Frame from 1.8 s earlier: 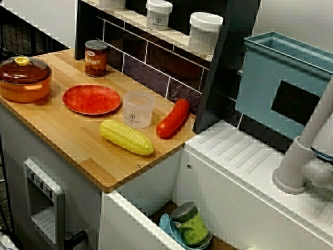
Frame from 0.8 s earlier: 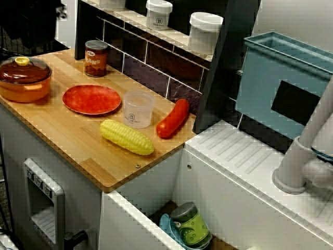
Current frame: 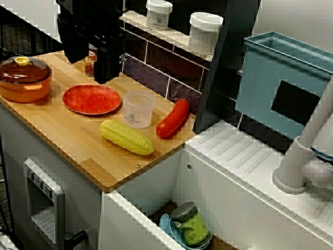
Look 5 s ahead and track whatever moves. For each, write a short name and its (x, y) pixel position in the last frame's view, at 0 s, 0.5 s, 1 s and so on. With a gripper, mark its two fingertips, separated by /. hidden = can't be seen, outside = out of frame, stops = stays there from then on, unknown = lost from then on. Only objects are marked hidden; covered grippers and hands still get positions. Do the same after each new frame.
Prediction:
black robot gripper: (75, 60)/(104, 81) (107, 66)/(135, 82) (131, 68)/(157, 82) (143, 71)/(169, 84) (139, 76)/(164, 90) (137, 80)/(162, 94) (138, 86)/(163, 102) (135, 96)/(160, 112) (132, 100)/(157, 117) (134, 102)/(154, 118) (138, 104)/(148, 116)

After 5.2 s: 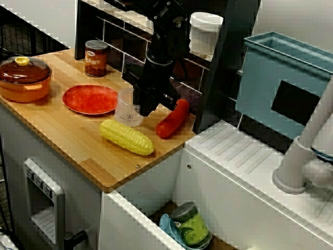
clear plastic container: (131, 107) (127, 86) (123, 66) (119, 45) (121, 22) (119, 3) (119, 1) (119, 1) (124, 1) (128, 1) (131, 2)
black robot gripper: (139, 106)/(144, 115) (135, 83)/(141, 92) (132, 60)/(137, 70) (128, 37)/(134, 47) (130, 23)/(136, 34) outside outside outside outside outside outside

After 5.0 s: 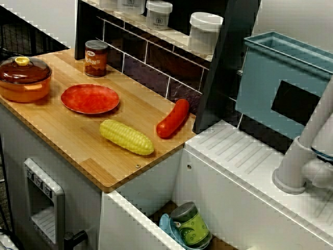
clear plastic container: (131, 2) (132, 2) (135, 6) stops
black robot gripper: outside outside outside outside outside outside outside outside outside (57, 6)/(81, 17) (61, 17)/(82, 30)

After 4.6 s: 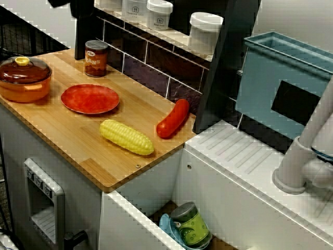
black robot gripper: (57, 6)/(81, 17) (62, 20)/(82, 34) (67, 34)/(82, 51) (90, 47)/(89, 65) (106, 64)/(95, 83) (115, 86)/(100, 106) (121, 98)/(107, 120) (124, 107)/(110, 130) (126, 115)/(114, 139) (128, 120)/(117, 143) (127, 123)/(116, 146)

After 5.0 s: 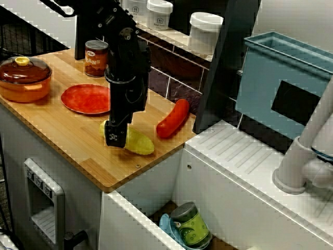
yellow corn cob: (126, 137) (127, 136) (128, 135) (126, 135) (125, 118) (124, 92) (121, 69) (115, 51) (112, 31) (113, 13) (111, 0)
black robot gripper: (127, 123)/(116, 146) (126, 124)/(116, 145) (125, 126)/(116, 144) (123, 127)/(115, 143) (121, 109)/(114, 126) (119, 84)/(113, 99) (115, 60)/(109, 75) (108, 42)/(102, 56) (105, 22)/(99, 35) (106, 6)/(100, 19) outside

